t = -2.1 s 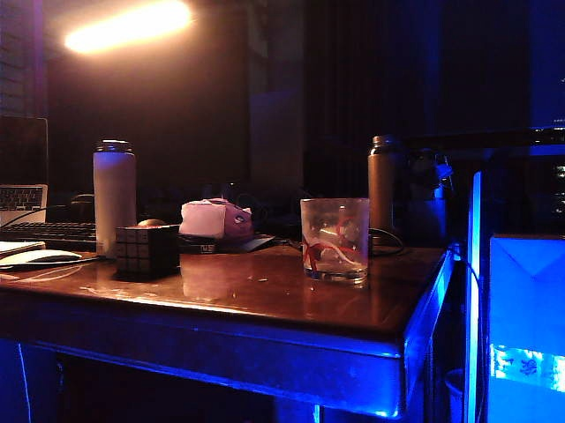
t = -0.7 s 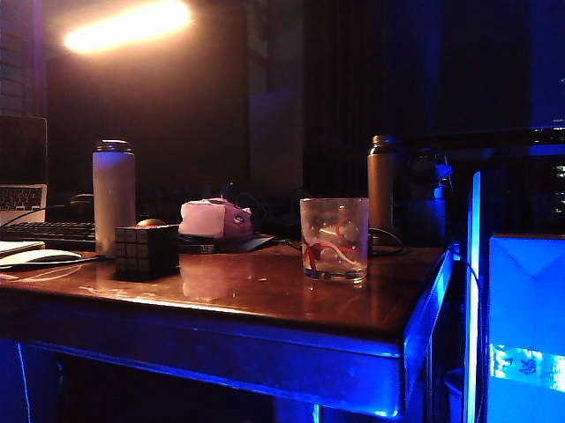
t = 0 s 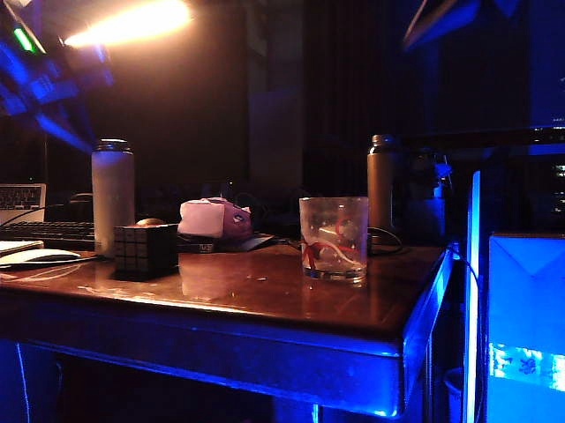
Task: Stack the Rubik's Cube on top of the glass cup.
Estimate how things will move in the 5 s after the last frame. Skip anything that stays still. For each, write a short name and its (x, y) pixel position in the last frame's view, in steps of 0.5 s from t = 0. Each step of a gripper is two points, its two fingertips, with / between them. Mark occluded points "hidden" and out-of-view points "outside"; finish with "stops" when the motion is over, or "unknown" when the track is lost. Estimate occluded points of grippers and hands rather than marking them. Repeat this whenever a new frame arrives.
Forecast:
Rubik's Cube: (147, 251) (147, 251) (147, 251) (151, 250) (169, 247) (190, 179) (234, 120) (279, 101) (272, 89) (264, 97) (260, 103)
glass cup with red ribbon print: (334, 239) (334, 239) (334, 239) (334, 239) (334, 239) (334, 239) (334, 239) (334, 239) (334, 239) (334, 239) (293, 241)
robot's left gripper: (100, 151)/(101, 151) (114, 164)/(153, 156) (131, 222)/(183, 220) (128, 244)/(178, 250) (156, 249)/(187, 251) (177, 204)/(206, 200) (244, 110)/(269, 84) (273, 114)/(301, 91) (264, 98)/(292, 77) (256, 107)/(285, 87) (253, 114)/(282, 95)
robot's right gripper: (412, 41)/(412, 41) (385, 78)/(385, 78) (384, 77)/(384, 77) (384, 77)/(384, 77) (384, 77)/(384, 77) (387, 79)/(387, 79) (390, 93)/(390, 93) (401, 162)/(401, 162) (388, 230)/(388, 230) (369, 221)/(369, 221) (329, 225)/(329, 225)

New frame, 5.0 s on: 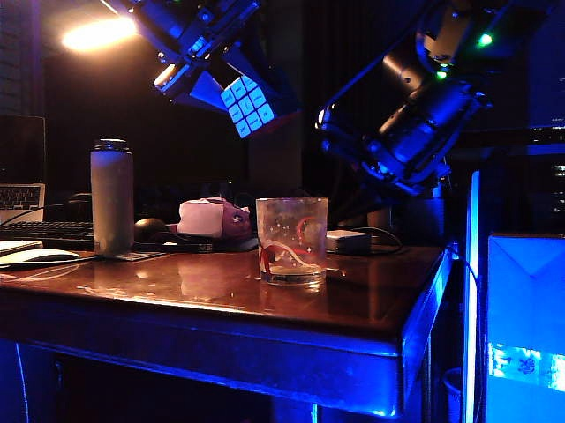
Rubik's Cube: (260, 103) (253, 125) (272, 158) (293, 180) stops
robot's left gripper: (252, 115)/(282, 96) (241, 137)/(271, 119) (287, 149)/(316, 128) (290, 191)/(319, 173) (286, 192)/(318, 175) (276, 198)/(322, 174) (275, 119)/(299, 108) outside outside outside outside
robot's right gripper: (331, 225)/(331, 225) (355, 174)/(355, 174) (357, 135)/(357, 135) (357, 135)/(357, 135) (357, 135)/(357, 135) (357, 135)/(357, 135) (355, 127)/(355, 127) (406, 28)/(406, 28) outside outside outside

